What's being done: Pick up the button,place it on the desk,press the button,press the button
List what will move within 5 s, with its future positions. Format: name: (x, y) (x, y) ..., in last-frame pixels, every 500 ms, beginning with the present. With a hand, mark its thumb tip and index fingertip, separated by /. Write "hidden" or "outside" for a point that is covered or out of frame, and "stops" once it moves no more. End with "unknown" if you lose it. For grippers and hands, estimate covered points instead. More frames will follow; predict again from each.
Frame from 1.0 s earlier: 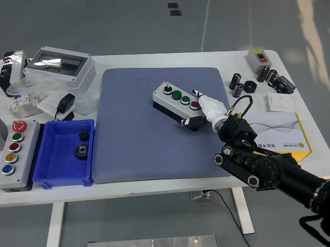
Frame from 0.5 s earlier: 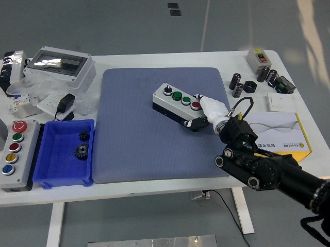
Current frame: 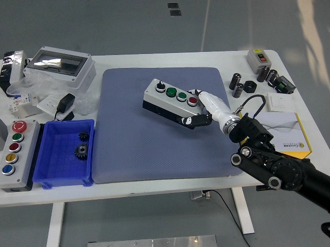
grey push-button control box: (173, 103) (167, 124) (170, 133) (171, 132) stops
white and black robot hand: (178, 120)/(189, 92) (178, 140)/(176, 107) (181, 147)/(178, 116) (181, 146)/(178, 109) (187, 143)/(181, 108) (196, 124)/(189, 99) (195, 112)/(187, 88) (192, 123)/(180, 109) (188, 126)/(177, 121) (189, 127)/(179, 124) (195, 113)/(185, 111)

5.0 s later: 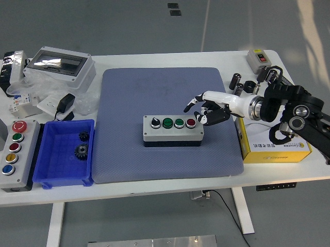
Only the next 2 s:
white and black robot hand: (195, 113)/(185, 111) (265, 74)/(260, 65) (293, 60)/(292, 50) (281, 68)/(281, 59) (283, 69)/(280, 61)

